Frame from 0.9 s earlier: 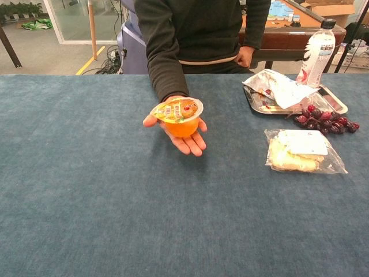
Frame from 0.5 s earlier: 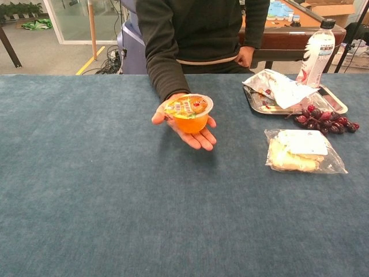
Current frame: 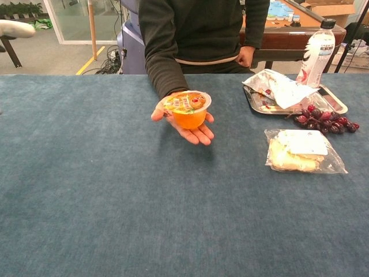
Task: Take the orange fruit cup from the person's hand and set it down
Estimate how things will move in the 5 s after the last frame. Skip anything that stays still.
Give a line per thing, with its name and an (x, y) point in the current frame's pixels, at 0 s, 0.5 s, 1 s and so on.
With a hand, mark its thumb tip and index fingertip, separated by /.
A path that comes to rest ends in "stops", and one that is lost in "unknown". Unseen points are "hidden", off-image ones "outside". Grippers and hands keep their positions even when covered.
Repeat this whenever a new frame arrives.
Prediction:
orange fruit cup: (188, 109) (188, 109) (190, 110) (193, 109) (196, 109) (185, 105) (138, 86) (111, 117) (121, 128) (126, 128) (126, 128)
white five-fingered robot hand: (1, 112)/(34, 31) (102, 109)/(144, 45) (152, 112)/(199, 63) (176, 117)/(221, 78) (186, 125)/(224, 95) (179, 121)/(204, 98) (134, 103)/(161, 79) (108, 132)/(133, 109) (109, 138)/(142, 101) (79, 113)/(107, 66) (16, 117)/(34, 62)
human hand on the left: (153, 119)/(196, 143) (162, 131)/(195, 144) (170, 132)/(197, 144) (174, 131)/(199, 144) (176, 131)/(201, 143) (174, 131)/(198, 143) (174, 129)/(197, 136) stops

